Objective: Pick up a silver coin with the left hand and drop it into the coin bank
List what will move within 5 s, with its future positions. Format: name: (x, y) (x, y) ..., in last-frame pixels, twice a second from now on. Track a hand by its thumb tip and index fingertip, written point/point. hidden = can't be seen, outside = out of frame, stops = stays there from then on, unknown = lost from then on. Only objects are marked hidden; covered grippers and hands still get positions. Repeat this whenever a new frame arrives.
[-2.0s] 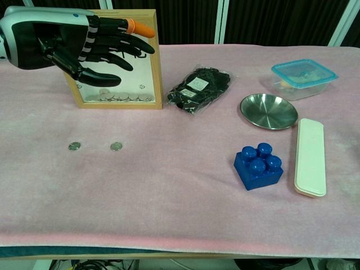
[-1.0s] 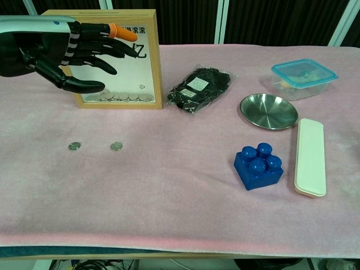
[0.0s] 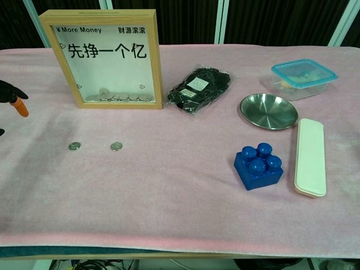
five-fingered robot hand: (4, 131)/(26, 116) (27, 142)/(44, 128) (52, 148)/(65, 137) (60, 151)/(71, 141) (64, 151)/(75, 143) (66, 152)/(76, 144) (70, 152)/(79, 145) (71, 154)/(79, 147) (69, 154)/(75, 150) (69, 152)/(73, 150) (71, 149)/(74, 148)

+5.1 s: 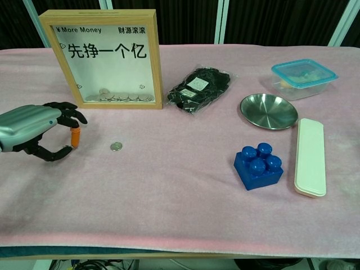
silver coin: (70, 147) (70, 146) (70, 149) (72, 120) (71, 64) hidden hidden (97, 2) (99, 7) (110, 43) (127, 94)
five-fingered robot hand: (71, 148)/(74, 147) (65, 146)/(67, 143) (66, 146)/(68, 145) (68, 118)/(69, 116) (65, 60)/(67, 59) outside outside outside (97, 4)/(97, 1) (99, 5)/(100, 2) (100, 3)/(102, 0)

